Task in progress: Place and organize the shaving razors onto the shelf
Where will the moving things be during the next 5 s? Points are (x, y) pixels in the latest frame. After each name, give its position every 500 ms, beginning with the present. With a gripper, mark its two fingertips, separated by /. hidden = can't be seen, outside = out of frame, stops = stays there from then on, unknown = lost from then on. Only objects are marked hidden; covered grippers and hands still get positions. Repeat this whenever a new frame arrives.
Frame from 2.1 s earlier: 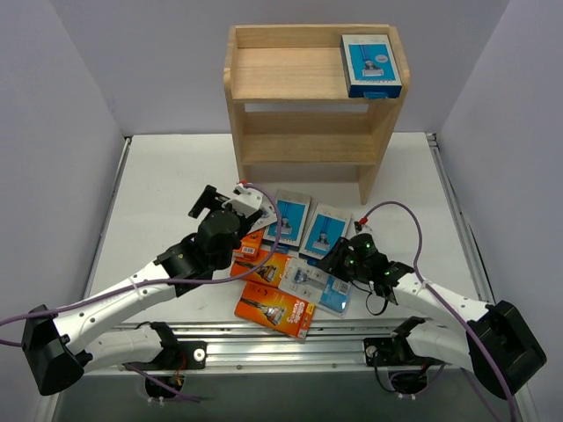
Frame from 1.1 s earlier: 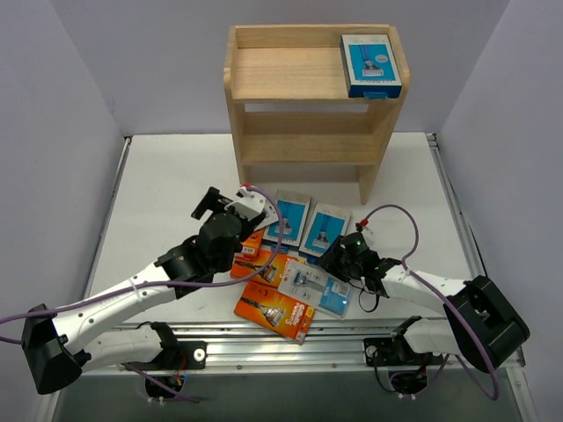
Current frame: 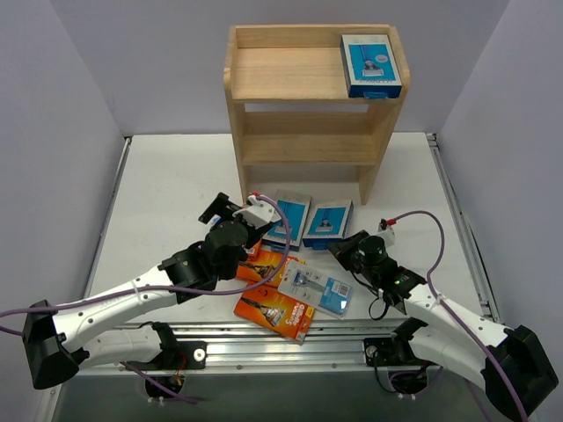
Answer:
blue and white razor box: (328, 224) (315, 216) (309, 198) (302, 187) (295, 183) (286, 176) (279, 175) (273, 181) (267, 184) stops
robot's left gripper: (218, 200)/(248, 216) (219, 194)/(251, 209) (221, 191)/(243, 191) (245, 214)/(245, 210) (220, 200)/(236, 214) (239, 212)/(262, 237) (238, 196)/(265, 221) (234, 182)/(265, 206) (235, 194)/(248, 204) (242, 189)/(252, 197) (248, 189)/(256, 195)
robot's right gripper: (327, 245)/(327, 245) (317, 216)/(317, 216) (313, 197)/(313, 197) (307, 186)/(307, 186) (304, 179)/(304, 179) (294, 167)/(294, 167) (289, 173)/(289, 173) (286, 178)/(286, 178) (290, 178)/(290, 179) (298, 174)/(299, 186) (302, 183)/(307, 194)

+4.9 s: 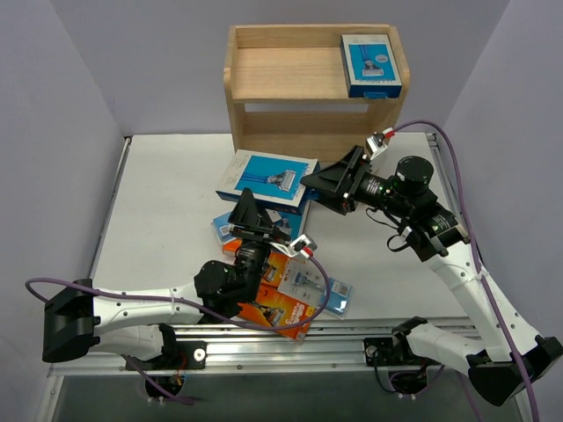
blue and white razor box: (268, 180) (270, 183) (277, 186) (284, 189) (297, 180) (307, 132) (305, 98) (288, 80) (307, 71) (304, 75) (310, 73)
robot's left gripper: (248, 189)/(256, 195) (252, 192)/(258, 198) (258, 194)/(263, 200) (258, 193)/(269, 204) (236, 195)/(255, 211) (191, 198)/(227, 213) (193, 202)/(229, 216) stops
robot's right gripper: (302, 180)/(307, 191) (304, 187)/(308, 194) (306, 192)/(310, 199) (313, 197)/(316, 202) (332, 188)/(332, 195) (342, 149)/(341, 156) (344, 113)/(342, 121) (308, 102)/(309, 110) (312, 95)/(314, 104) (302, 96)/(304, 105) (315, 84)/(316, 93)

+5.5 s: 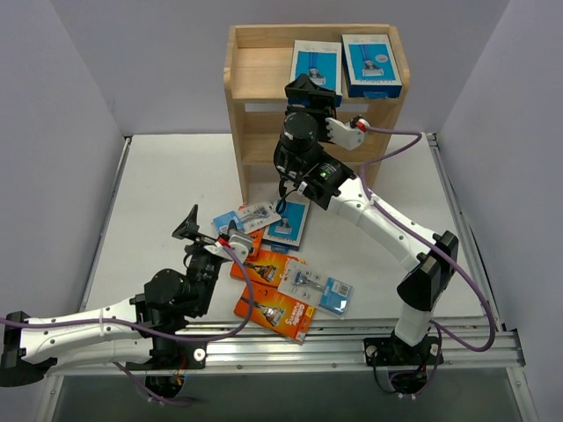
robot's right gripper: (304, 75)/(308, 102) (303, 76)/(310, 110) (327, 88)/(330, 120) (341, 98)/(342, 101) (312, 97)/(314, 100) (309, 89)/(311, 93) (310, 88)/(312, 92) (314, 76)/(316, 82) (319, 72)/(321, 79) (316, 73)/(320, 82) (328, 76)/(332, 88)

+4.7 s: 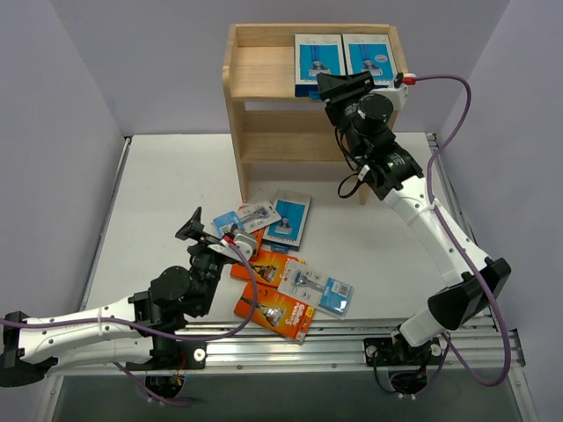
robot's left gripper: (201, 207)/(235, 223) (181, 156)/(227, 171) (240, 77)/(282, 86) (251, 54)/(262, 53) (275, 62)/(281, 62) (280, 59)/(285, 59) (286, 53)/(290, 53) (290, 51)/(293, 51) (291, 51)/(295, 50) (289, 51)/(293, 51) (284, 51)/(287, 50)
robot's right gripper: (320, 74)/(325, 85) (337, 95)/(342, 106) (339, 170)/(345, 173) (342, 232)/(342, 232) (333, 238)/(333, 238) (327, 241)/(327, 241) (323, 242)/(323, 242) (324, 241)/(324, 241) (327, 239)/(327, 239) stops

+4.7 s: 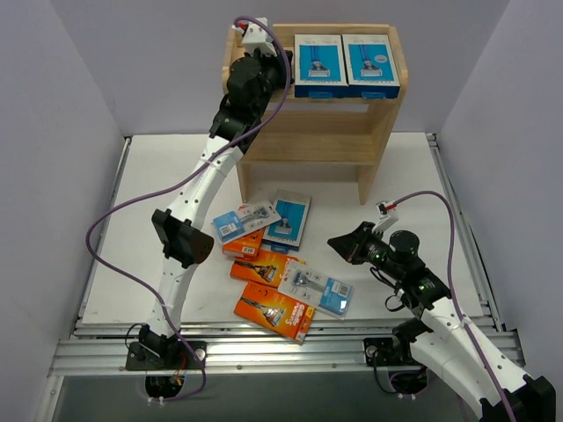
robot's left gripper: (287, 51)/(290, 51) (279, 50)/(283, 50) (265, 23)/(270, 23) (215, 140)/(234, 143) (198, 203)/(231, 211) (198, 201)/(229, 209) (196, 200)/(229, 208) (193, 201)/(226, 208) stops
robot's right gripper: (328, 240)/(328, 240) (329, 242)/(329, 242) (338, 247)/(338, 247) (338, 245)/(343, 247) (319, 256)/(324, 257) (295, 244)/(298, 245) (288, 247)/(292, 248) (280, 251)/(288, 253) (279, 248)/(286, 251) (282, 248)/(284, 249) (286, 241)/(286, 241)

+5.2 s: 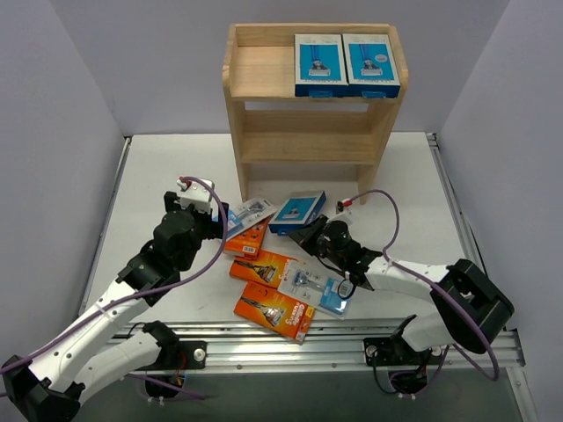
blue and white razor box: (297, 213) (306, 226) (304, 233) (302, 238) (299, 240) (301, 240) (301, 241) (301, 242) (300, 242) (293, 239) (281, 235)
robot's left gripper: (191, 203)/(224, 210) (223, 226)/(251, 229) (245, 234)/(271, 252) (270, 224)/(286, 255) (293, 235)/(299, 268) (300, 243)/(302, 278) (300, 232)/(304, 263) (303, 238)/(305, 256) (302, 242)/(303, 256) (295, 242)/(296, 255) (275, 228)/(277, 242)
robot's right gripper: (289, 233)/(289, 233) (300, 245)/(300, 245) (300, 247)/(300, 247) (304, 248)/(304, 248) (302, 251)/(302, 251) (303, 250)/(303, 250) (304, 252)/(304, 252) (304, 252)/(304, 252) (306, 253)/(306, 253) (315, 244)/(316, 250) (320, 244)/(322, 252)

